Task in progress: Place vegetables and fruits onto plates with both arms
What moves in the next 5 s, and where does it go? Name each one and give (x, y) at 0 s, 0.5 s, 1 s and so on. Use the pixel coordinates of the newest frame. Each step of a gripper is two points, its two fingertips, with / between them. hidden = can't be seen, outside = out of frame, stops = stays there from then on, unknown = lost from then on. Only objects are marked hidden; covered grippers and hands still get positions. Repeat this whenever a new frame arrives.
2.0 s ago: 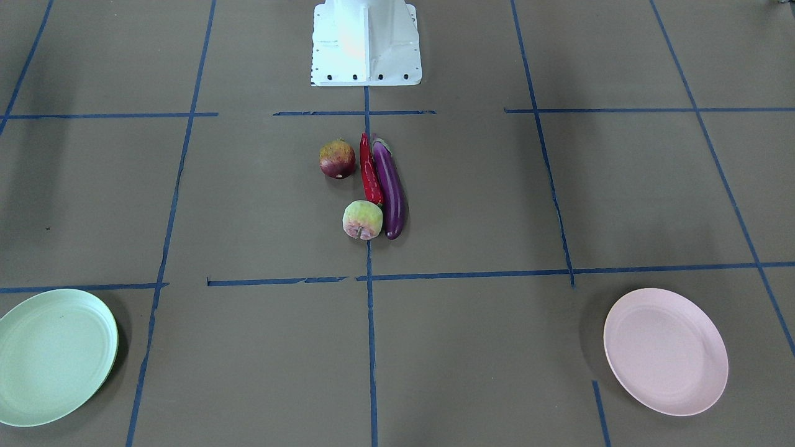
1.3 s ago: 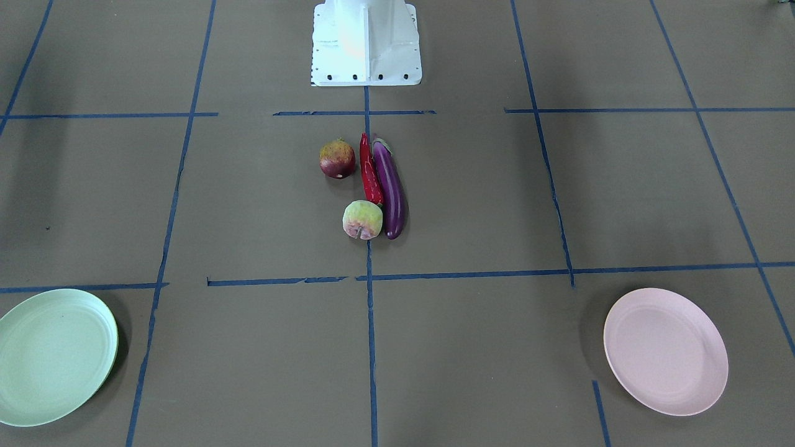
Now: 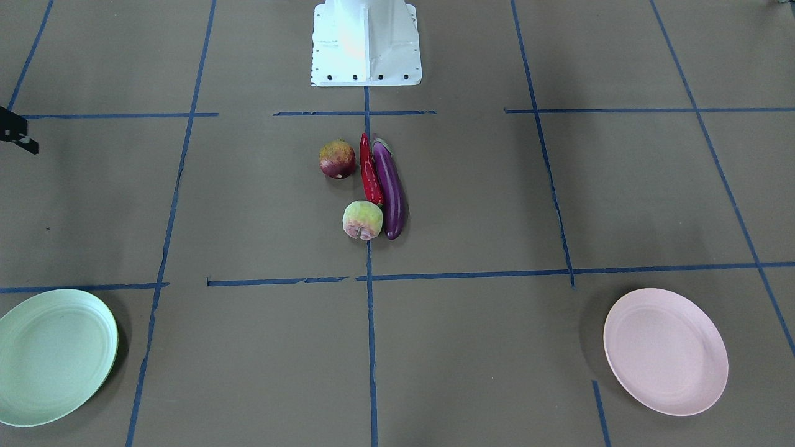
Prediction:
red pomegranate: (337, 159) (337, 159) (337, 159) (336, 159) (329, 161) (313, 168) (192, 228) (70, 310) (59, 322) (48, 335) (47, 368)
robot's left gripper: outside outside outside/(793, 111) outside/(792, 110) outside/(792, 110) outside/(788, 109) outside/(786, 108) outside/(780, 94) outside/(779, 88) stops
robot's right gripper: (42, 152)/outside (231, 166)/(188, 175) (333, 163)/(289, 165) (354, 159)/(311, 162) (356, 164)/(315, 167) (337, 171)/(301, 172) (204, 239)/(160, 240) (83, 329)/(37, 328) (60, 345)/(15, 343) (86, 338)/(31, 339) (213, 287)/(164, 284)

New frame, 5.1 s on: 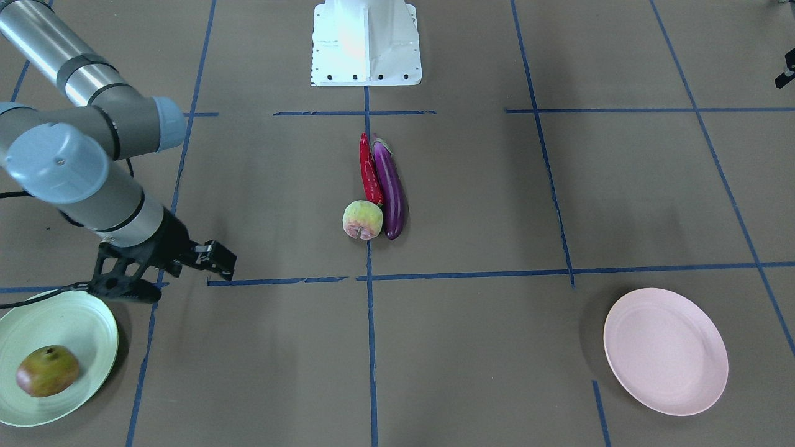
red pomegranate: (47, 371) (23, 384) (62, 356) (75, 348) stops
green-pink peach: (363, 220) (363, 220) (363, 220) (363, 220) (363, 220) (362, 220) (361, 221) (277, 246) (149, 285) (24, 324) (4, 354)
robot's left gripper: outside/(778, 86) outside/(778, 86) outside/(778, 85) outside/(772, 85) outside/(758, 99) (778, 122)/(737, 111) (748, 135)/(707, 124) (664, 151)/(623, 140) (556, 158)/(515, 147) (488, 173)/(446, 166) (468, 178)/(427, 172)
robot's right gripper: (227, 279)/(179, 276) (331, 237)/(288, 228) (371, 228)/(328, 215) (380, 224)/(338, 212) (388, 225)/(344, 213) (385, 224)/(343, 212) (379, 224)/(345, 214) (351, 233)/(313, 223) (202, 267)/(157, 261) (47, 322)/outside (17, 357)/outside

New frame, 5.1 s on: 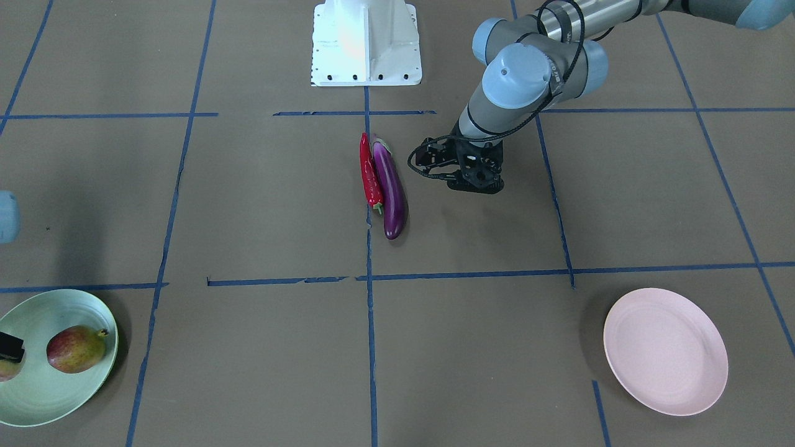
green-pink peach: (1, 358) (14, 362) (18, 366) (20, 370) stops
purple eggplant: (389, 189) (389, 189) (389, 189) (391, 190) (414, 206) (438, 222) (568, 296) (623, 314) (670, 327) stops
robot's left gripper: (467, 178)/(425, 173) (451, 177)/(410, 172) (425, 186)/(385, 183) (418, 185)/(379, 183) (407, 183)/(384, 181) (429, 206)/(412, 205) (571, 285)/(553, 289) (677, 323)/(662, 328) (673, 316)/(659, 320) (679, 311)/(648, 320) (634, 289)/(594, 300)
robot's right gripper: (19, 357)/outside (36, 358)/outside (23, 356)/outside (17, 346)/outside outside outside outside (23, 185)/outside (51, 174)/(3, 176) (66, 172)/(18, 173) (67, 172)/(19, 174)

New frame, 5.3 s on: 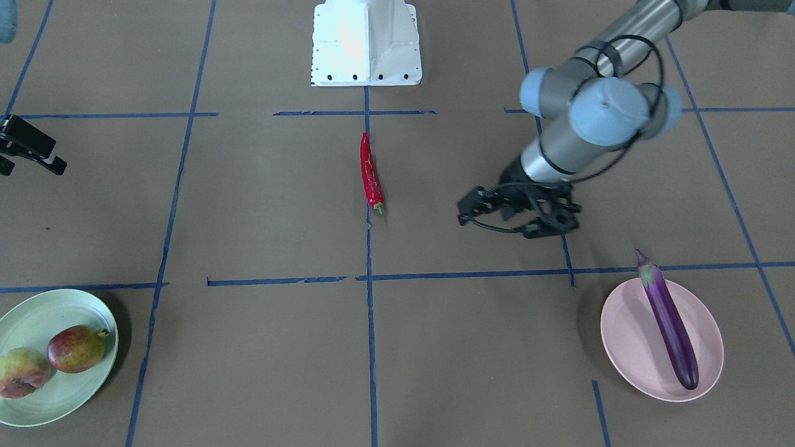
red chili pepper: (370, 176) (370, 176) (372, 178) (375, 181) (417, 205) (580, 291) (624, 322) (638, 339) stops
robot's left gripper: (505, 221)/(466, 225) (402, 180)/(362, 182) (388, 189)/(351, 192) (382, 199)/(363, 201) (454, 236)/(439, 239) (605, 312)/(590, 320) (676, 343)/(663, 353) (690, 335)/(660, 357) (704, 287)/(667, 299) (739, 208)/(699, 207) outside/(750, 141)
robot's right gripper: (62, 171)/(13, 172) (43, 166)/outside (39, 168)/outside (38, 170)/outside (37, 171)/outside (37, 169)/outside (40, 166)/outside (39, 161)/outside outside outside outside

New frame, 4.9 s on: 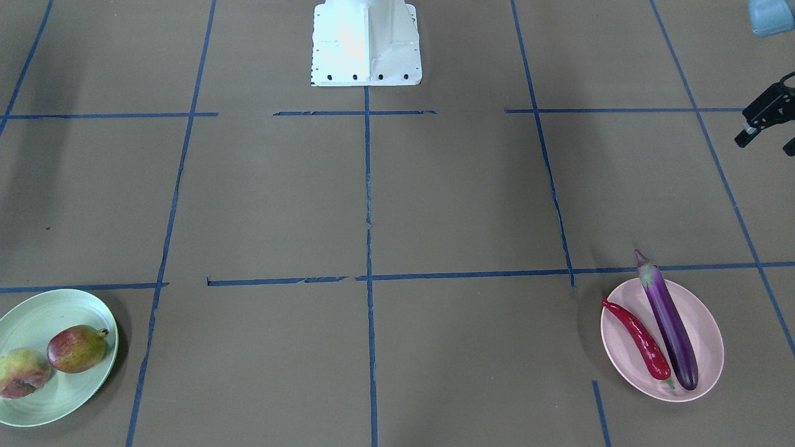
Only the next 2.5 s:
robot's left gripper: (781, 156)/(737, 148) outside outside outside/(793, 79) outside/(793, 82) outside

